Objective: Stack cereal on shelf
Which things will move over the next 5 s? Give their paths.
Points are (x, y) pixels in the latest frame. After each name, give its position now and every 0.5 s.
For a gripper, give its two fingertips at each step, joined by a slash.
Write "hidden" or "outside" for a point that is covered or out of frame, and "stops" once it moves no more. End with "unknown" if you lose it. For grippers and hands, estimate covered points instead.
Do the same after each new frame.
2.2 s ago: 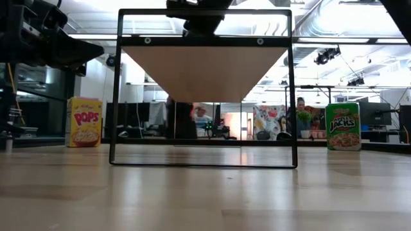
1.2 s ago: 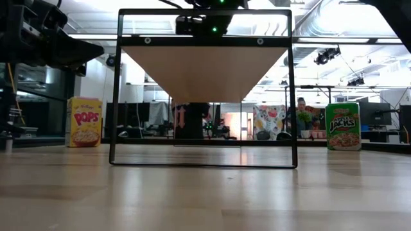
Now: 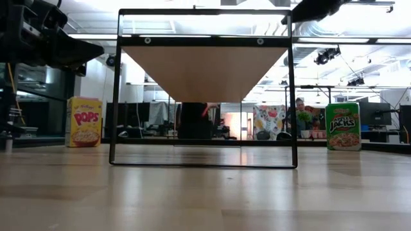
yellow Corn Pops cereal box: (84, 122) (84, 122) (84, 122) (84, 122) (84, 122) (84, 122) (96, 97) (117, 56) (143, 22) (173, 28) (178, 36)
robot's left gripper: (103, 51)/(103, 51) (104, 49)/(103, 49) (109, 32)/(109, 31) (105, 61)/(112, 60) (93, 82)/(101, 83) (88, 97)/(97, 99) (82, 111)/(92, 112) (91, 100)/(94, 99) (138, 26)/(142, 21) (173, 39)/(176, 33) (179, 50)/(182, 45)
robot's right gripper: (280, 22)/(280, 22) (274, 51)/(274, 51) (270, 57)/(276, 62) (268, 54)/(275, 60) (268, 60)/(275, 67) (269, 64)/(275, 71) (269, 66)/(275, 72) stops

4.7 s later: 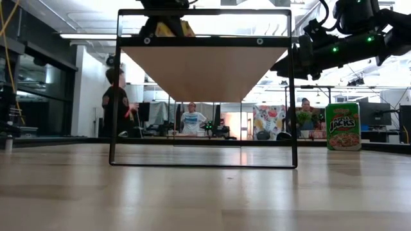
yellow Corn Pops cereal box: (175, 36) (180, 37) (191, 38) (191, 38) (191, 38) (191, 38) (191, 37) (192, 36) (193, 35) (191, 35) (185, 35)
robot's left gripper: (176, 48)/(179, 44) (181, 50)/(185, 43) (187, 37)/(193, 26) (172, 20)/(175, 15) (163, 36)/(163, 36) (176, 56)/(176, 56) (178, 55)/(178, 55) (180, 47)/(180, 47) (179, 52)/(179, 52) (177, 61)/(177, 61) (170, 70)/(170, 70)
robot's right gripper: (269, 68)/(275, 74) (269, 68)/(275, 75) (270, 69)/(276, 75) (268, 55)/(270, 63) (251, 27)/(251, 27) (209, 50)/(209, 50) (207, 58)/(207, 58) (205, 56)/(205, 56) (203, 57)/(203, 57) (204, 68)/(204, 68) (210, 71)/(210, 71)

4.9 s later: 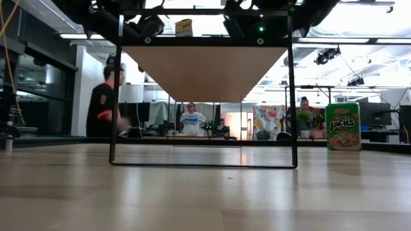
robot's left gripper: (176, 71)/(176, 71) (152, 40)/(152, 40) (146, 43)/(146, 43) (149, 8)/outside outside outside outside outside outside outside outside
robot's right gripper: (203, 65)/(203, 65) (265, 71)/(265, 71) (281, 56)/(281, 56) (280, 60)/(280, 60) stops

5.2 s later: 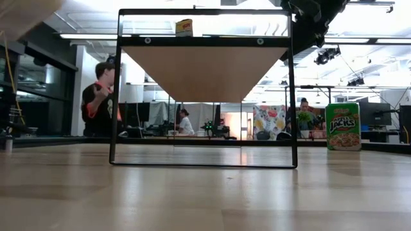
yellow Corn Pops cereal box: (185, 35) (185, 35) (185, 35) (185, 35) (185, 35) (185, 35) (185, 35) (186, 35) (189, 36) (193, 37) (192, 39)
yellow cereal box with white side panel: (21, 8) (147, 8) (201, 15) (207, 26) (213, 37) (213, 37) (213, 37) (213, 37) hidden hidden hidden
robot's left gripper: outside outside (211, 18)/(208, 17) (227, 15)/(224, 12) (222, 15)/(220, 13) outside outside outside stops
robot's right gripper: (280, 59)/(280, 59) (279, 60)/(279, 60) (274, 72)/(274, 72) (273, 68)/(273, 68) (271, 67)/(271, 67) (251, 21)/(252, 24) outside/(224, 15) (215, 25)/(219, 36) (213, 39)/(217, 48) (223, 47)/(224, 55) (234, 60)/(234, 61)

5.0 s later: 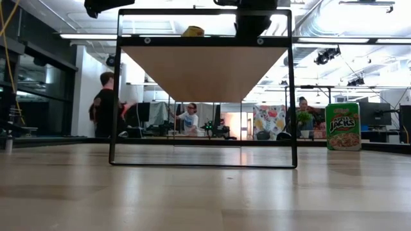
yellow cereal box with white side panel: hidden hidden hidden hidden hidden hidden hidden hidden hidden (267, 28) (242, 33)
robot's right gripper: (234, 60)/(234, 61) (234, 45)/(233, 46) (231, 21)/(231, 22) (253, 33)/(250, 42) (261, 24)/(261, 25) (250, 38)/(250, 38) (244, 37)/(244, 37) (247, 46)/(247, 46) (251, 54)/(251, 54) (263, 64)/(263, 64) (255, 57)/(255, 57)

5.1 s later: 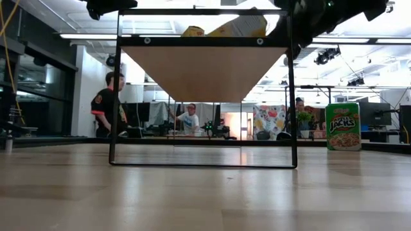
yellow cereal box with white side panel: (236, 34) (221, 22) (217, 20) (207, 26) hidden hidden hidden (196, 40) (196, 32) (196, 19) (201, 18)
robot's left gripper: (137, 3)/outside (137, 3)/outside (138, 0)/outside (138, 0)/outside (139, 16)/(139, 5) (167, 32)/(167, 32) (170, 40)/(170, 40) (166, 49)/(166, 49) (165, 51)/(165, 51) (176, 56)/(176, 56) (188, 52)/(188, 52)
robot's right gripper: (252, 53)/(252, 53) (243, 29)/(243, 29) (238, 17)/(238, 17) (233, 16)/(233, 16) (228, 21)/(228, 21) (231, 34)/(231, 34) (241, 57)/(241, 57) (233, 59)/(233, 59) (223, 22)/(223, 22) outside outside

